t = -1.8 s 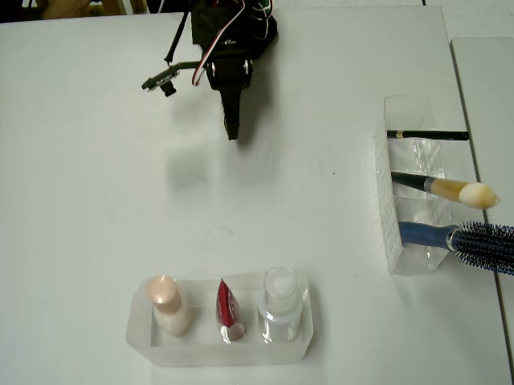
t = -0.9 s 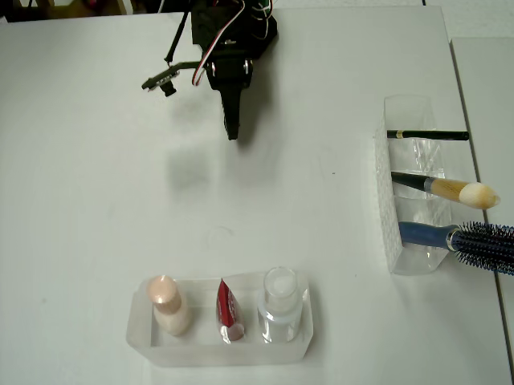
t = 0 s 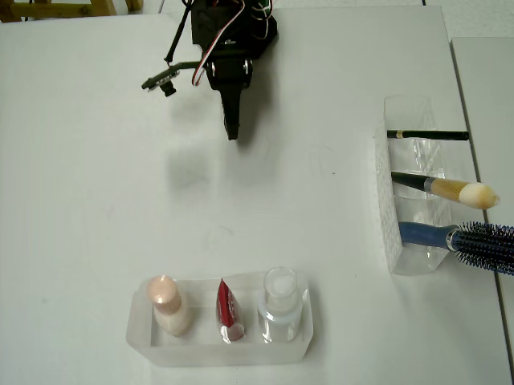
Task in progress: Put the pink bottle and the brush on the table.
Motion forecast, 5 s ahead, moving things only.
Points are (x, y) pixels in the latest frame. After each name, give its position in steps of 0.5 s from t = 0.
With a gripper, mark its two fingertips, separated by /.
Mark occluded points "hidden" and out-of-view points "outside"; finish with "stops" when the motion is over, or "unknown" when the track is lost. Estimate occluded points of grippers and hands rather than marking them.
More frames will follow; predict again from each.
gripper: (231, 139)/(231, 139) (231, 139)/(231, 139) (231, 139)/(231, 139) (231, 139)/(231, 139) (227, 139)/(227, 139) (211, 138)/(211, 138) (186, 138)/(187, 139) (179, 151)/(180, 151) (171, 173)/(172, 173) (161, 200)/(162, 200) (149, 238)/(164, 240)

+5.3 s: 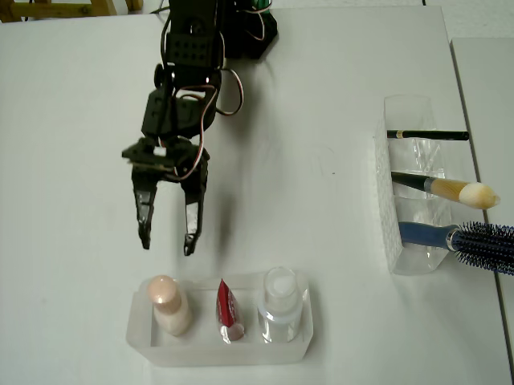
pink nail polish bottle: (169, 306) (169, 306) (169, 306) (169, 306) (168, 307) (165, 308) (160, 308) (161, 304) (162, 293) (152, 273) (146, 217)
gripper: (146, 251)/(178, 257) (143, 270)/(196, 280) (136, 289)/(195, 299) (122, 303)/(182, 317) (126, 318)/(175, 328) (125, 325)/(165, 333) (130, 326)/(151, 330) (139, 327)/(154, 329) (137, 313)/(153, 316) (124, 287)/(140, 290) (125, 238)/(142, 241)

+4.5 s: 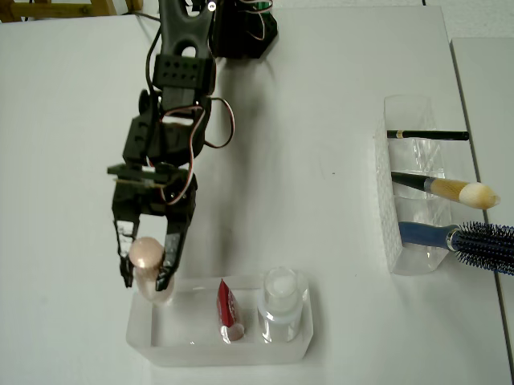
pink nail polish bottle: (152, 273) (146, 217) (134, 164) (96, 126) (71, 101) (66, 91) (69, 95) (72, 98) (66, 98) (57, 97) (57, 97)
gripper: (124, 287)/(140, 290) (125, 238)/(142, 241) (101, 172)/(116, 176) (65, 131)/(77, 138) (35, 98)/(44, 107) (28, 77)/(36, 87) (27, 79)/(32, 87) (35, 87)/(39, 95) (20, 87)/(24, 96) (15, 83)/(20, 92) (17, 84)/(22, 93)

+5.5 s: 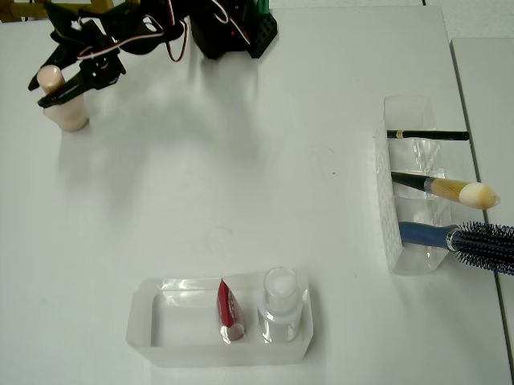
gripper: (27, 84)/(31, 93) (30, 89)/(35, 98) (33, 90)/(46, 115) (38, 87)/(60, 130) (36, 81)/(65, 132) (36, 78)/(67, 132) (31, 70)/(64, 127) (4, 66)/(36, 120) (13, 82)/(58, 133) (76, 122)/(142, 157) (192, 157)/(269, 160)

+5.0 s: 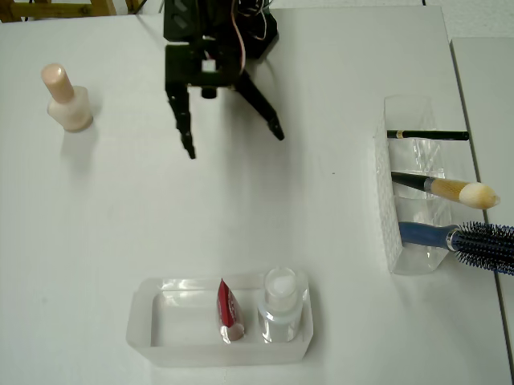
makeup brush with cream bristles: (445, 188) (445, 188) (445, 188) (445, 188) (445, 188) (444, 189) (442, 189) (441, 183) (439, 156) (424, 106) (342, 91)
gripper: (192, 157)/(269, 160) (290, 175)/(358, 159) (383, 188)/(430, 160) (421, 209)/(458, 182) (446, 218)/(476, 193) (448, 221)/(465, 206) (448, 222)/(454, 216) (449, 221)/(454, 217) (454, 183)/(458, 180) (447, 117)/(452, 114) (339, 131)/(345, 128)

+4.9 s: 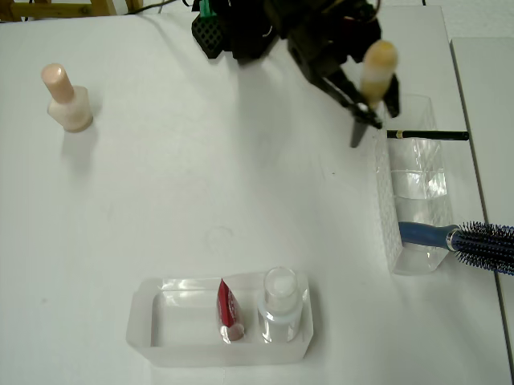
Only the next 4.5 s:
makeup brush with cream bristles: (370, 90) (227, 94) (140, 82) (116, 91) (116, 101) (116, 110) (116, 120) (114, 131) (112, 143) (110, 152)
gripper: (373, 125)/(379, 122) (223, 137)/(229, 136) (133, 111)/(138, 112) (94, 120)/(99, 122) (88, 128)/(92, 130) (98, 130)/(102, 132) (99, 141)/(103, 143) (97, 153)/(101, 154) (92, 156)/(105, 160) (91, 156)/(123, 165)

